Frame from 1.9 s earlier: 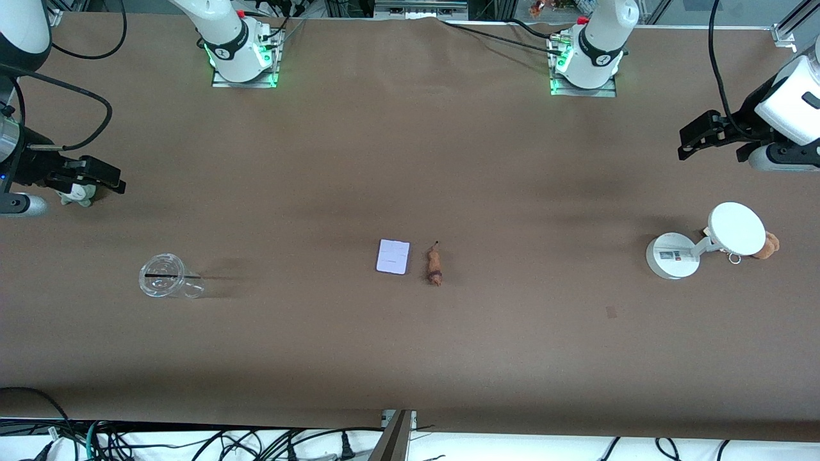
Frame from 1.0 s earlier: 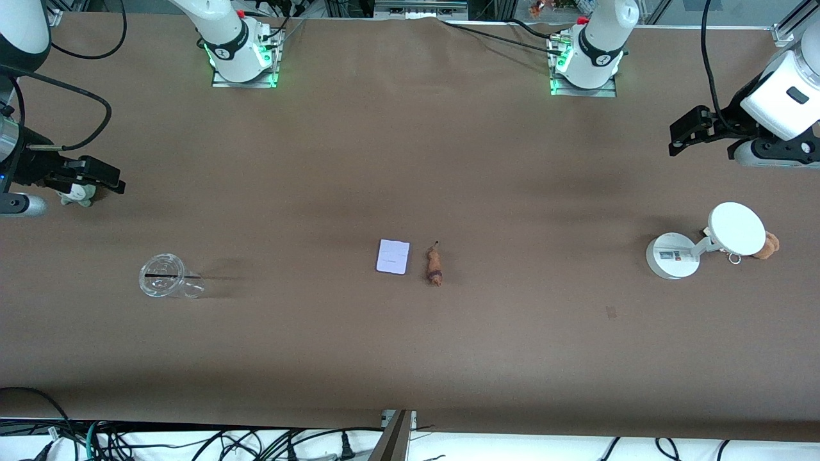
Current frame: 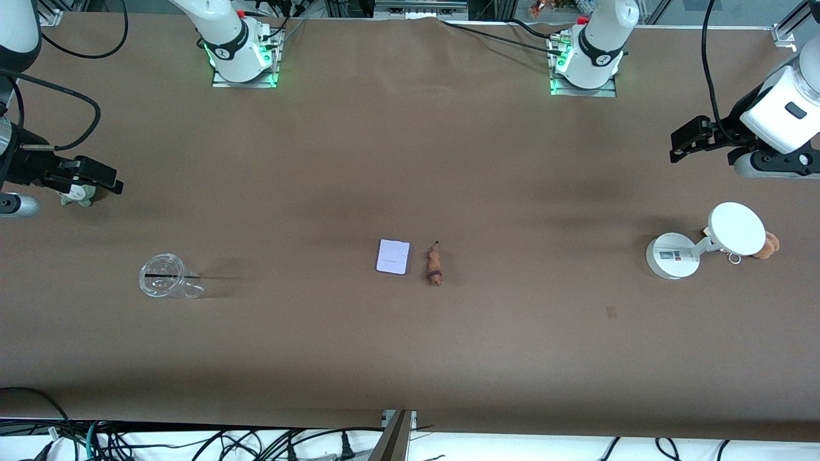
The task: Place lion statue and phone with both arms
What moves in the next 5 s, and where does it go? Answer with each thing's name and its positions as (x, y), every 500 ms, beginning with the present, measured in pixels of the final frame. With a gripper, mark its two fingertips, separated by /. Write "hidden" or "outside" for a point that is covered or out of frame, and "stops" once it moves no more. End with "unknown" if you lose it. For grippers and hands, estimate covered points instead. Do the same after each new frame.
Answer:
robot's left gripper: (674, 157)/(727, 159) (670, 157)/(723, 159) (668, 156)/(722, 159) (667, 155)/(721, 159) (667, 156)/(721, 159) (670, 157)/(724, 160) (670, 157)/(724, 160) (671, 158)/(724, 161) (662, 169)/(714, 172) (648, 189)/(697, 191) (640, 189)/(688, 191)

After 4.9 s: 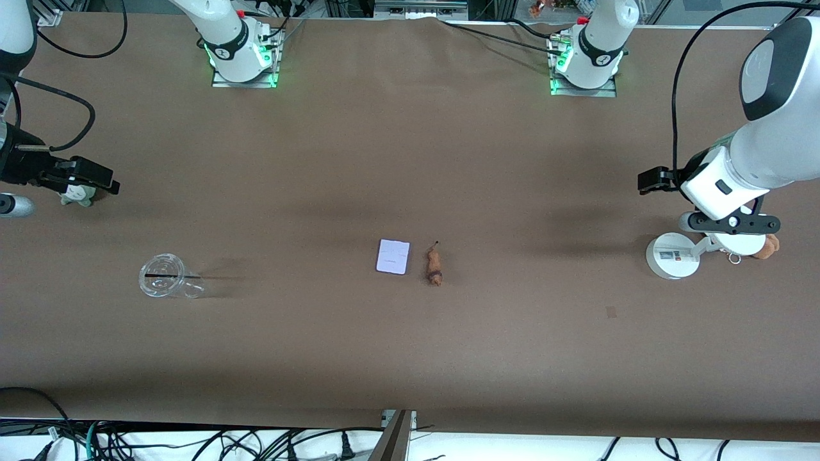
brown lion statue: (434, 265) (434, 265) (434, 265) (434, 265) hidden hidden hidden (542, 297) (563, 288) (600, 273) (609, 268)
robot's left gripper: (643, 189)/(691, 191) (608, 218)/(651, 217) (508, 236)/(548, 232) (447, 252)/(483, 243) (419, 260)/(452, 250) (419, 265)/(447, 257) (434, 273)/(447, 270) (498, 302)/(511, 301) (586, 283)/(599, 283) (609, 269)/(621, 271) (602, 269)/(616, 270)
robot's right gripper: (69, 188)/(115, 189) (68, 188)/(114, 190) (66, 188)/(113, 190) (66, 188)/(113, 190) (66, 188)/(113, 190) (74, 192)/(119, 193) (97, 201)/(141, 201) (146, 218)/(189, 214) (234, 232)/(274, 234) (326, 243)/(361, 250) (359, 251)/(392, 257)

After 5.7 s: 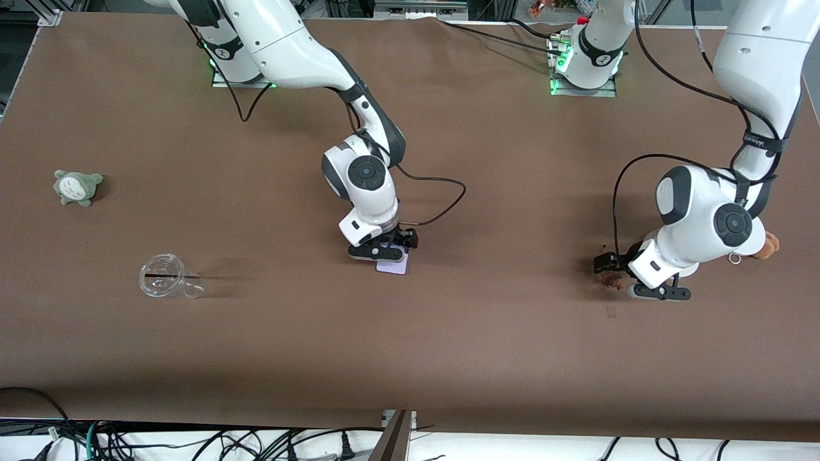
lavender folded phone: (393, 256) (393, 256) (393, 256) (360, 263) (305, 272) (257, 276) (237, 279) (230, 284) stops
robot's left gripper: (597, 269)/(630, 273) (624, 247)/(664, 252) (668, 202)/(716, 206) (679, 195)/(727, 196) (677, 191)/(726, 191) (678, 192)/(727, 192) (681, 201)/(731, 201) (690, 204)/(741, 203) (702, 205)/(752, 203) (699, 204)/(750, 202) (676, 197)/(727, 198)
robot's right gripper: (374, 247)/(406, 250) (377, 250)/(410, 252) (380, 252)/(409, 253) (357, 264)/(387, 265) (279, 268)/(311, 270) (239, 265)/(271, 265) (217, 269)/(249, 267) (211, 275)/(243, 274) (213, 278)/(244, 277) (198, 285)/(237, 283) (172, 268)/(217, 267)

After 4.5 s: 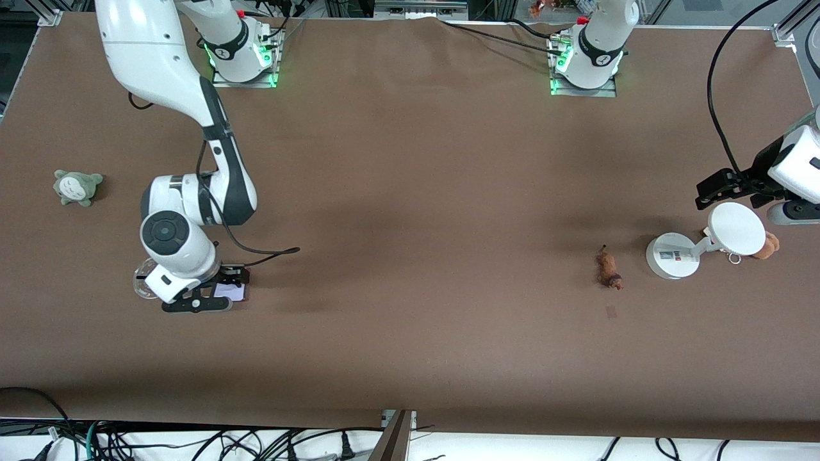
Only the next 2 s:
robot's left gripper: (699, 204)/(750, 202) (677, 197)/(728, 198) (672, 196)/(722, 198) (654, 196)/(704, 201) (648, 194)/(699, 199)
robot's right gripper: (199, 285)/(237, 283) (173, 269)/(218, 267) (114, 233)/(164, 233) (68, 186)/(118, 187) (58, 155)/(109, 156)

